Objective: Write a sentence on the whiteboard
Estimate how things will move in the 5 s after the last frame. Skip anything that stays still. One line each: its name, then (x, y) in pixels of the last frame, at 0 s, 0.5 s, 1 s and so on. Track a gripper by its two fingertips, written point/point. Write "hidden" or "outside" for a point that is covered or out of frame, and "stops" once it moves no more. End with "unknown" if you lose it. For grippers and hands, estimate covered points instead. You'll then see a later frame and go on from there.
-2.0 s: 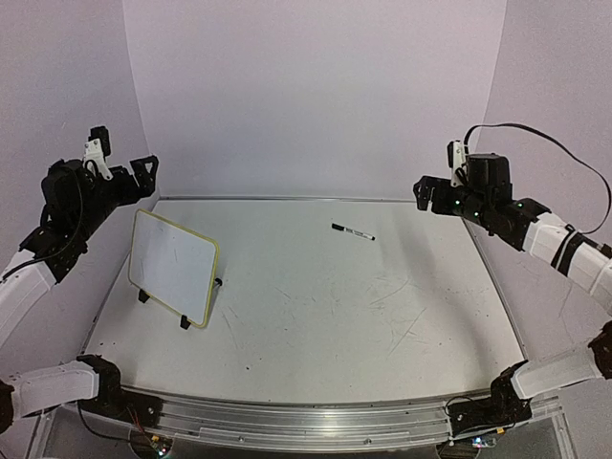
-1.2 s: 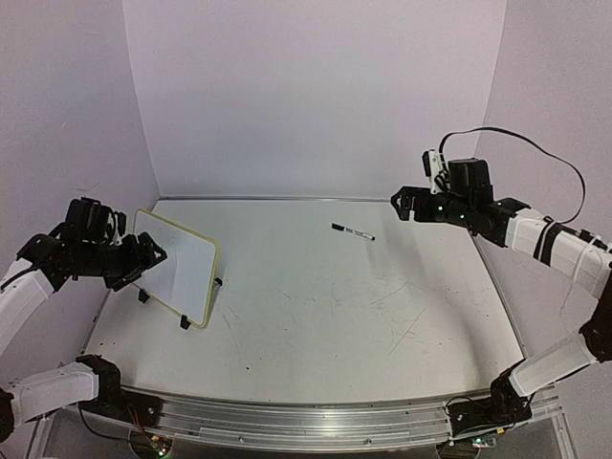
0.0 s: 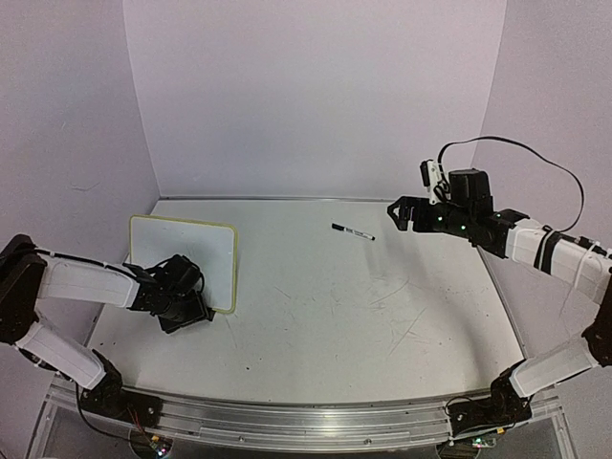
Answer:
yellow-framed whiteboard: (183, 263) (190, 260) (194, 256) (195, 255) (195, 255) (195, 258) (228, 264) (267, 261) (277, 260) stops
left gripper: (212, 314)/(207, 308) (214, 276)/(208, 272) (208, 230)/(202, 227) (189, 195)/(183, 192) (176, 192)/(169, 189) (178, 192)/(171, 189) (198, 202)/(191, 199) (222, 210)/(216, 206) (224, 235)/(219, 231) (228, 237)/(222, 233) (237, 227)/(231, 223)
right gripper: (387, 210)/(392, 207) (330, 242)/(336, 237) (251, 285)/(258, 279) (227, 297)/(237, 292) (225, 298)/(233, 295) (228, 299)/(234, 296) (265, 303)/(271, 300) (310, 296)/(316, 293) (334, 272)/(342, 268) (360, 209)/(365, 207) (348, 219)/(354, 215)

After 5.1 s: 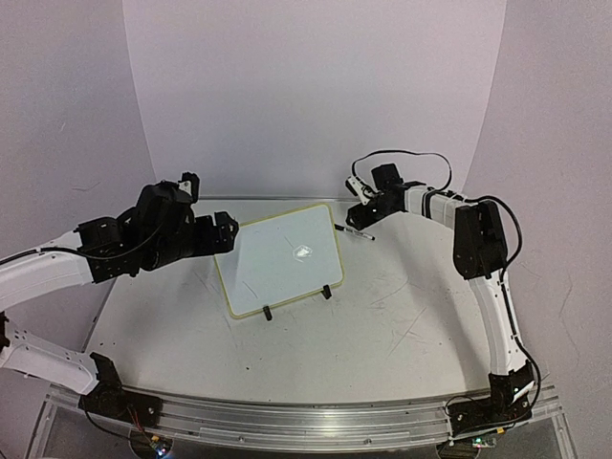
white marker pen: (355, 232) (355, 232) (361, 233) (372, 253) (366, 273) (335, 292) (329, 302) (329, 300) (317, 273) (314, 241) (315, 233)
dark marker cap: (338, 227) (339, 226) (350, 222) (356, 237) (343, 254) (307, 280) (298, 293) (298, 291) (286, 269) (282, 243) (282, 237)
left gripper: (238, 226)/(232, 222) (242, 216)/(236, 212) (238, 212)/(232, 208) (263, 234)/(250, 226) (297, 271)/(280, 258) (306, 288)/(302, 281) (304, 294)/(302, 287) (305, 294)/(304, 288) (292, 271)/(291, 266) (288, 244)/(287, 240) (288, 238)/(287, 234)
right gripper: (346, 222)/(352, 217) (351, 229)/(356, 225) (359, 235)/(363, 231) (370, 255)/(373, 251) (365, 275)/(367, 271) (333, 294)/(336, 289) (328, 305)/(331, 299) (328, 303)/(331, 298) (323, 289)/(336, 269) (308, 247)/(311, 240) (305, 230)/(308, 227)

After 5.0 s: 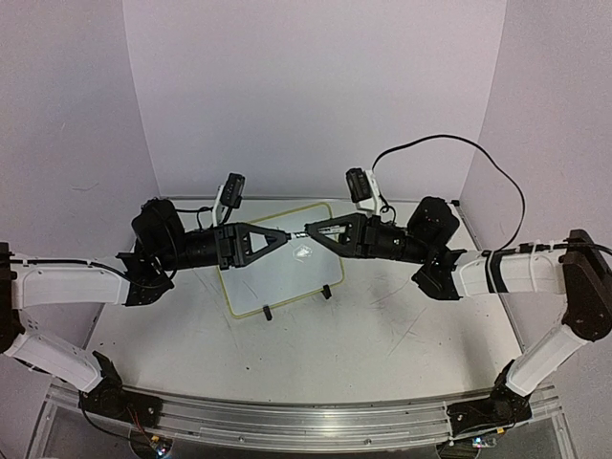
white marker pen: (315, 232) (313, 239) (314, 243) (337, 244) (359, 237) (381, 228) (388, 226) (384, 229) (360, 237) (312, 246) (250, 241)
dark marker cap: (282, 237) (282, 242) (282, 245) (264, 243) hidden hidden hidden (200, 316) stops
left gripper: (288, 238)/(287, 234) (288, 243)/(287, 239) (288, 246)/(287, 242) (270, 245)/(269, 241) (239, 263)/(237, 258) (202, 288)/(200, 284) (189, 302)/(184, 297) (192, 308)/(183, 302) (188, 277)/(181, 272) (190, 224)/(184, 221) (204, 230)/(197, 240)
right gripper: (305, 229)/(308, 227) (304, 236)/(305, 231) (304, 242)/(304, 236) (334, 242)/(334, 237) (358, 236)/(358, 231) (379, 227)/(380, 223) (385, 226)/(386, 222) (381, 228)/(383, 225) (356, 236)/(357, 232) (306, 246)/(308, 241) (240, 242)/(242, 239)

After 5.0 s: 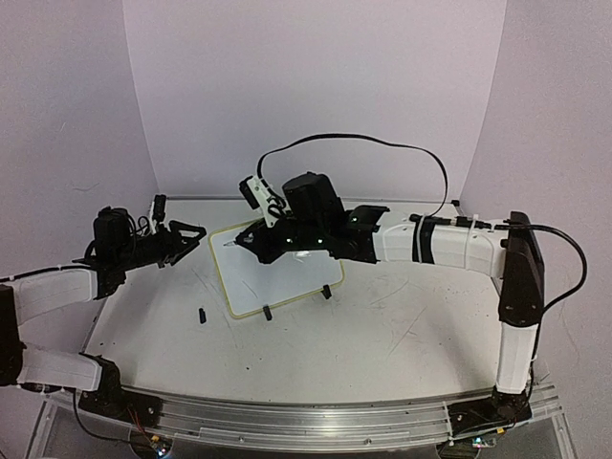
left gripper: (206, 231)/(198, 242) (213, 245)/(209, 246) (215, 248)/(213, 245) stops

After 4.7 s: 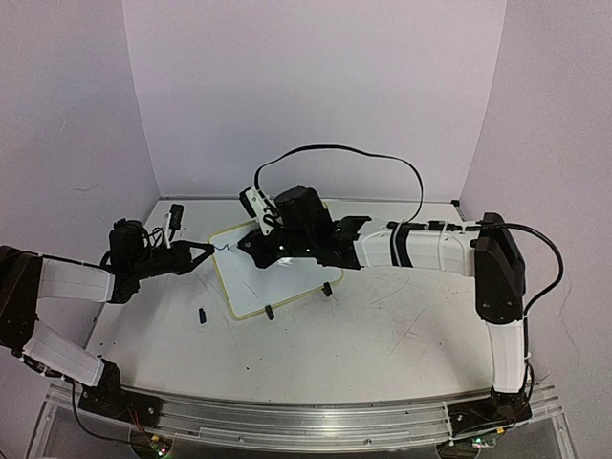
white marker pen: (247, 244) (246, 244) (245, 242) (245, 242) (246, 248) (246, 251) (241, 241) (242, 250) (238, 253) (238, 255) (241, 258)
right gripper: (237, 246)/(239, 242) (236, 246)/(238, 242) (236, 244)/(237, 240) (235, 244)/(237, 240) (236, 250)/(238, 247) (236, 254)/(238, 250) (231, 244)/(233, 240) (232, 253)/(234, 249) (229, 256)/(231, 252) (229, 258)/(231, 254) (233, 260)/(235, 257)

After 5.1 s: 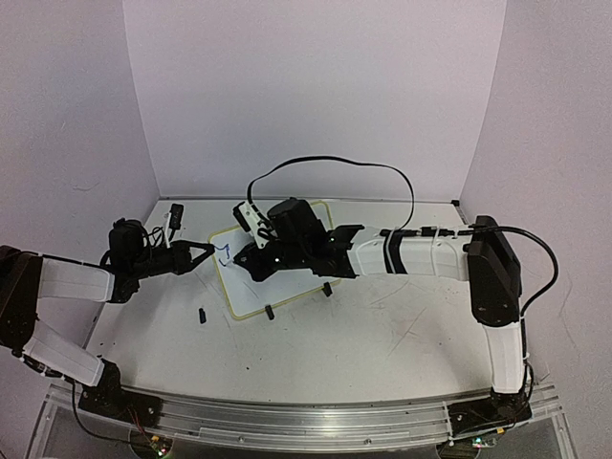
white marker pen: (242, 258) (244, 255) (244, 250) (246, 242) (253, 242) (255, 240) (259, 243) (259, 236) (246, 242) stops
right gripper: (233, 261)/(235, 257) (234, 258)/(236, 254) (234, 252)/(236, 248) (237, 244)/(238, 240) (243, 244)/(245, 240) (245, 242)/(247, 238) (250, 245)/(252, 241) (250, 238)/(251, 234) (238, 244)/(239, 240) stops

